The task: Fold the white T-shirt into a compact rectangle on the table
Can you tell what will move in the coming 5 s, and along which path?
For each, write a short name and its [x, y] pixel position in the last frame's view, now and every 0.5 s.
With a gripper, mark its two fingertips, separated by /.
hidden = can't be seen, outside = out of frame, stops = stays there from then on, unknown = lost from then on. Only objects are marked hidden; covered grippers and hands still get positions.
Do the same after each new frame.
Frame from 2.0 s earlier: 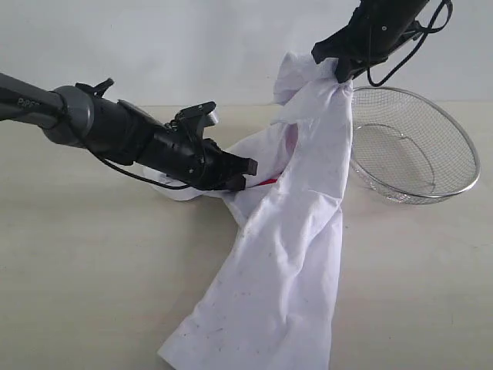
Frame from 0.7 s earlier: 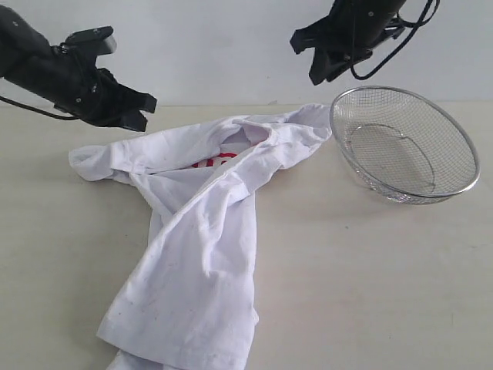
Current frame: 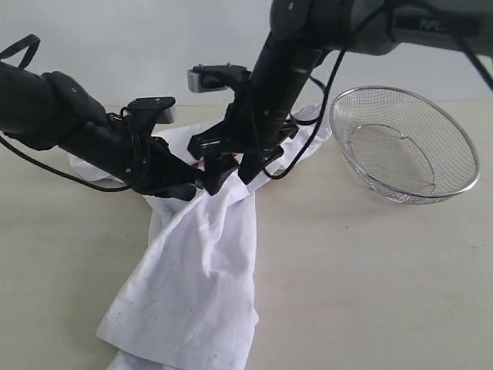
white T-shirt: [202, 230] [202, 230] [202, 230] [202, 230] [214, 226] [231, 226] [243, 233] [245, 234] [245, 234] [243, 236] [248, 241]
robot's left gripper: [193, 195]/[195, 195] [176, 188]/[178, 188] [123, 153]/[125, 153] [133, 174]/[135, 174] [133, 175]/[136, 175] [134, 176]/[136, 176] [141, 171]/[143, 171] [186, 164]/[188, 164] [199, 253]/[201, 253] [185, 254]/[187, 254] [180, 251]/[183, 251]
robot's right gripper: [206, 188]/[238, 179] [186, 205]/[227, 201] [153, 215]/[195, 213] [180, 223]/[182, 223] [271, 181]/[271, 181] [377, 215]/[377, 214] [429, 265]/[450, 247] [340, 213]/[341, 213] [292, 229]/[293, 228] [261, 252]/[262, 252] [302, 322]/[302, 322]

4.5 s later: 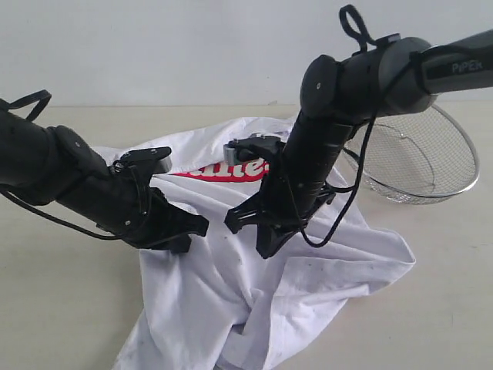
white T-shirt: [243, 236] [248, 241] [252, 246] [256, 250] [257, 250] [259, 251] [259, 251] [258, 252] [252, 254] [248, 255] [246, 257]
robot's left gripper: [185, 254]/[187, 254] [180, 251]/[183, 251] [179, 249]/[181, 249] [179, 248]/[181, 248] [179, 248]/[181, 248] [179, 247]/[181, 247] [165, 273]/[167, 274] [142, 350]/[145, 350] outside [21, 347]/[25, 347] [125, 184]/[128, 184]
robot's right gripper: [261, 252]/[262, 252] [302, 322]/[302, 322] outside [367, 306]/[367, 306] [367, 334]/[367, 334] [428, 354]/[429, 354] [371, 351]/[371, 351] [369, 348]/[369, 348] [374, 348]/[374, 348] outside [345, 224]/[345, 224]

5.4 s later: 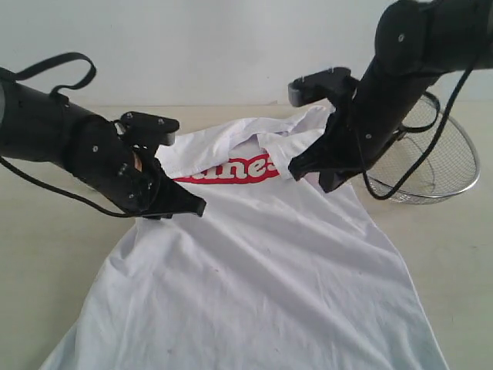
wire mesh basket: [405, 145] [405, 145] [406, 145] [406, 145] [407, 145] [434, 140] [454, 133] stops
robot's left gripper: [170, 212]/[173, 212] [164, 235]/[167, 236] [155, 253]/[158, 254] [162, 202]/[165, 203] [183, 203]/[186, 204] [181, 206]/[184, 207] [182, 206]/[184, 207] [179, 216]/[182, 217] [178, 217]/[181, 218] [178, 217]/[181, 218] [159, 210]/[161, 210]
robot's right gripper: [323, 188]/[323, 188] [325, 242]/[326, 242] [347, 272]/[347, 272] [333, 195]/[334, 195] [315, 135]/[315, 135] [349, 146]/[349, 146] [370, 150]/[370, 150] [259, 188]/[259, 188] [352, 155]/[353, 155] [398, 110]/[398, 110] [317, 129]/[317, 129]

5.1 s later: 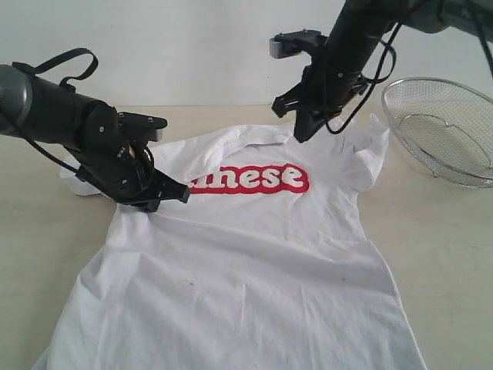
robot's left gripper: [154, 207]/[157, 207] [173, 195]/[175, 195] [184, 190]/[186, 190] [198, 168]/[200, 168] [174, 146]/[176, 146] [141, 97]/[143, 97] [140, 140]/[143, 140] [86, 176]/[88, 175] [135, 164]/[137, 163] [116, 146]/[119, 146] [69, 109]/[71, 109]
robot's right gripper: [299, 137]/[299, 137] [264, 199]/[264, 199] [258, 232]/[258, 232] [264, 259]/[264, 258] [265, 268]/[265, 268] [269, 270]/[269, 270] [310, 229]/[310, 229] [296, 226]/[296, 226] [293, 226]/[293, 226] [295, 235]/[295, 235] [298, 239]/[298, 239]

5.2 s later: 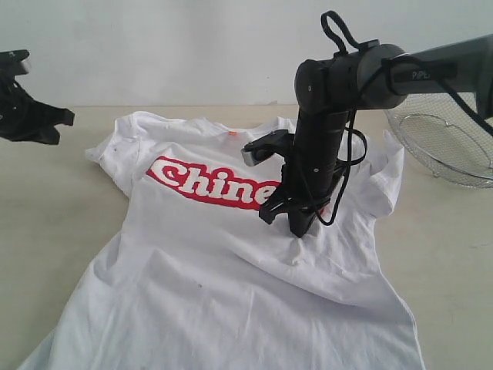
white T-shirt: [232, 252] [232, 252] [232, 252] [233, 252] [236, 254] [241, 262] stops
robot's left gripper: [56, 140]/[58, 140] [61, 163]/[92, 152] [87, 164]/[112, 148] [118, 159]/[120, 157] [182, 119]/[185, 118] [262, 184]/[265, 184] [201, 115]/[227, 118] [165, 141]/[191, 143] [190, 153]/[202, 152] [172, 153]/[194, 146] [185, 170]/[206, 160]
robot's right gripper: [298, 239]/[298, 239] [298, 239]/[298, 239] [298, 239]/[298, 239] [298, 239]/[298, 239] [298, 239]/[298, 239] [300, 241]/[300, 241] [318, 239]/[318, 239] [330, 243]/[330, 243] stops

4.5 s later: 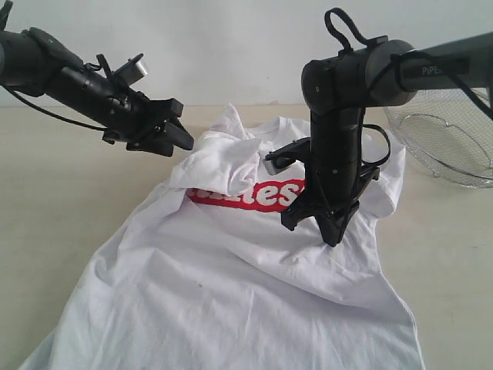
white T-shirt: [240, 261] [241, 261] [242, 262] [227, 251] [204, 247] [202, 247] [201, 247] [198, 245] stops
robot's left gripper: [174, 153]/[195, 146] [187, 170]/[207, 160] [208, 158]/[210, 157] [151, 96]/[153, 94] [115, 128]/[117, 126] [110, 122]/[113, 121] [92, 119]/[95, 118] [56, 116]/[59, 114] [16, 143]/[19, 142] [6, 147]/[39, 129] [25, 94]/[28, 92]
robot's right gripper: [330, 244]/[330, 244] [330, 244]/[330, 244] [330, 244]/[330, 244] [330, 244]/[330, 244] [329, 244]/[329, 244] [325, 250]/[325, 250] [326, 250]/[326, 250] [326, 250]/[326, 250] [326, 251]/[326, 251] [326, 251]/[326, 251] [319, 200]/[319, 200]

